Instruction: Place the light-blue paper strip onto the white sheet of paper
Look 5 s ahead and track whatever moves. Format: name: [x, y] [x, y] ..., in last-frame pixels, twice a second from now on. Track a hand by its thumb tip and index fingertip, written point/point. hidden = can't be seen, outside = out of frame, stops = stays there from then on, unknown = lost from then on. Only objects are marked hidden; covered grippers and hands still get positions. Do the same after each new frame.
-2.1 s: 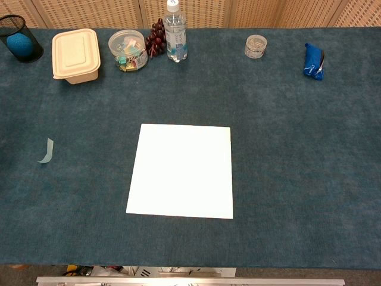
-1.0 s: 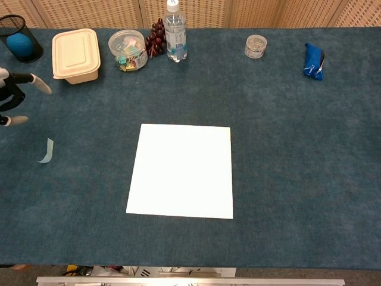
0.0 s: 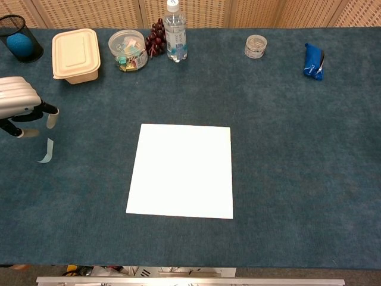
light-blue paper strip: [49, 152] [49, 152] [49, 152] [49, 152] [48, 152] [48, 152] [49, 152] [53, 151] [53, 149] [54, 139] [66, 125]
left robot hand: [39, 132]/[49, 127] [40, 140]/[48, 136] [42, 145]/[48, 141] [43, 146]/[49, 143] [45, 148]/[49, 146] [47, 149]/[50, 147] [49, 149]/[52, 148] [52, 148]/[54, 148] [52, 145]/[54, 145] [52, 134]/[54, 134] [64, 121]/[66, 120]

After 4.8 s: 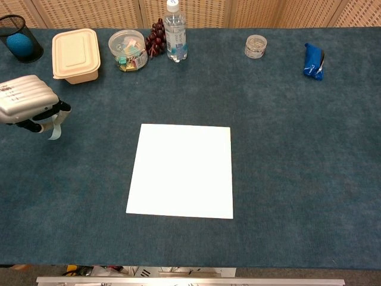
light-blue paper strip: [57, 129] [85, 123] [126, 131] [155, 142] [167, 151] [171, 149] [173, 149] [173, 149] [172, 154] stops
left robot hand: [54, 124]/[56, 123] [82, 120]/[84, 118] [124, 126]/[127, 125] [153, 137]/[156, 136] [162, 141]/[166, 141] [162, 142]/[174, 139] [156, 142]/[174, 136] [149, 155]/[167, 149] [147, 159]/[165, 154] [129, 137]/[151, 128] [101, 113]/[124, 98]

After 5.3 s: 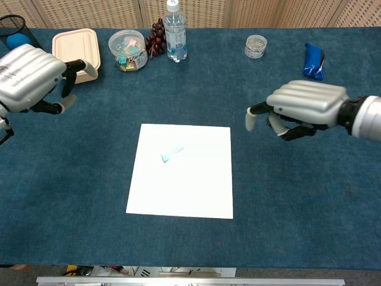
light-blue paper strip: [172, 154] [172, 154] [172, 153] [169, 154] [164, 155] [161, 155] [158, 156] stops
left robot hand: [74, 97]/[96, 76] [62, 95]/[82, 71] [55, 95]/[75, 71] [51, 95]/[70, 70] [50, 95]/[69, 70] [49, 95]/[69, 70] [48, 94]/[68, 70] [48, 95]/[68, 70] stops
right robot hand: [271, 116]/[249, 130] [213, 139]/[192, 149] [187, 147]/[170, 157] [177, 151]/[162, 162] [175, 156]/[161, 167] [173, 156]/[160, 166] [170, 156]/[158, 166] [170, 156]/[157, 165] [171, 155]/[158, 165] [170, 156]/[157, 166] [168, 159]/[156, 168]

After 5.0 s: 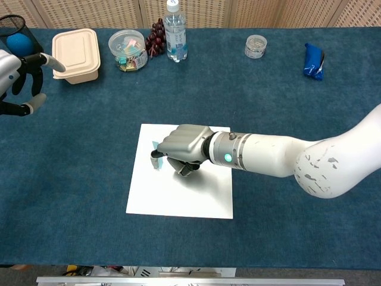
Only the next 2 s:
left robot hand: [45, 95]/[65, 70] [46, 95]/[65, 71] [46, 95]/[65, 71] [43, 94]/[62, 69] [36, 88]/[54, 61]
right robot hand: [168, 159]/[156, 168] [174, 159]/[161, 169] [175, 154]/[162, 164] [179, 146]/[164, 154] [202, 111]/[180, 114]

